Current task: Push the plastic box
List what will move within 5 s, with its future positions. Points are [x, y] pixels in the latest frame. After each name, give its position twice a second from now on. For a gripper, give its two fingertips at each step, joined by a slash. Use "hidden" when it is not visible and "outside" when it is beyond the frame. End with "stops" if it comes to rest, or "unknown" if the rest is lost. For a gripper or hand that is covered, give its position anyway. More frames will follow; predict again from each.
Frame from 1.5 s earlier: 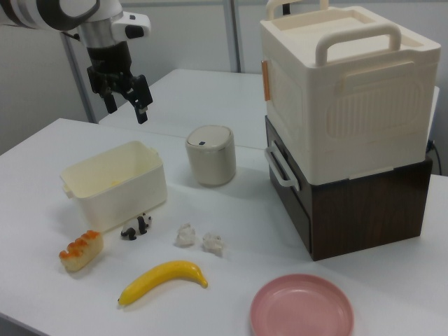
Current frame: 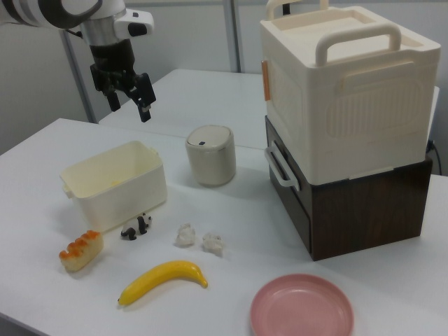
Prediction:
cream plastic box: [116, 185] [116, 185] [116, 185] [116, 185] [116, 185] [116, 185] [116, 185] [115, 182] [114, 179] [114, 175] [115, 171]
gripper: [146, 120]/[119, 111] [149, 120]/[115, 117] [153, 142]/[114, 149] [150, 172]/[115, 184] [148, 185]/[115, 199] [145, 190]/[112, 203] [146, 188]/[114, 200] [144, 188]/[112, 200] [145, 181]/[113, 193] [143, 176]/[112, 186] [148, 171]/[118, 180]

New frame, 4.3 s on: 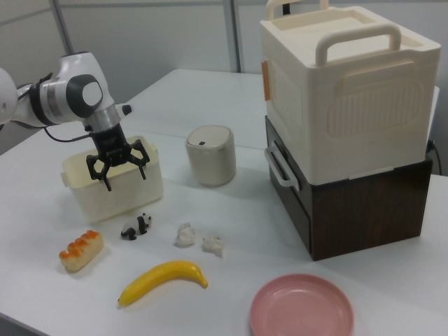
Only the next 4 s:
cream plastic box: [113, 178] [114, 173] [115, 168] stops
gripper: [143, 179]/[112, 190] [145, 172]/[115, 182] [150, 169]/[120, 178] [151, 159]/[122, 168] [161, 117]/[128, 122] [145, 114]/[120, 107] [152, 114]/[128, 106] stops

